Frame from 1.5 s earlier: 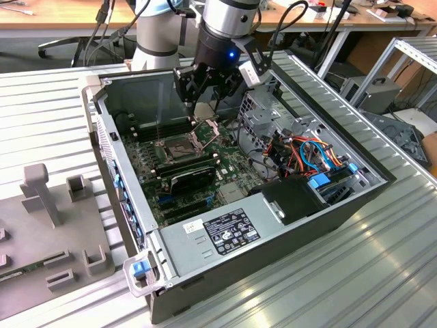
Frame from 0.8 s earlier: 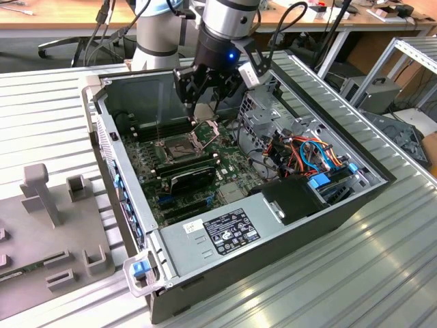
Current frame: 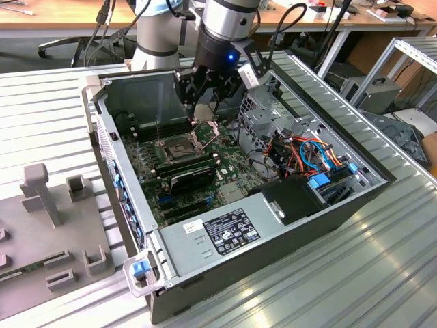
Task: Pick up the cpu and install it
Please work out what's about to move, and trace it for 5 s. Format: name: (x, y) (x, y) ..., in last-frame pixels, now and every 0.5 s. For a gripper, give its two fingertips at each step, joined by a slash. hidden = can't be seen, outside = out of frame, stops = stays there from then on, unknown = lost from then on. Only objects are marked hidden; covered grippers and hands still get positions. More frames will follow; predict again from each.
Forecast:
silver square CPU: (203, 113) (203, 114) (202, 115) (202, 115) (202, 116) (202, 116) (202, 117) (202, 118) (202, 120) (203, 121) (203, 123)
gripper: (210, 112)/(191, 115) (210, 112)/(191, 116) (210, 113)/(191, 116) (210, 114)/(191, 117) (210, 114)/(191, 117) (210, 114)/(191, 118) (210, 115)/(190, 118) (209, 116)/(190, 119) (210, 118)/(191, 121) (211, 119)/(191, 123) (211, 121)/(192, 125)

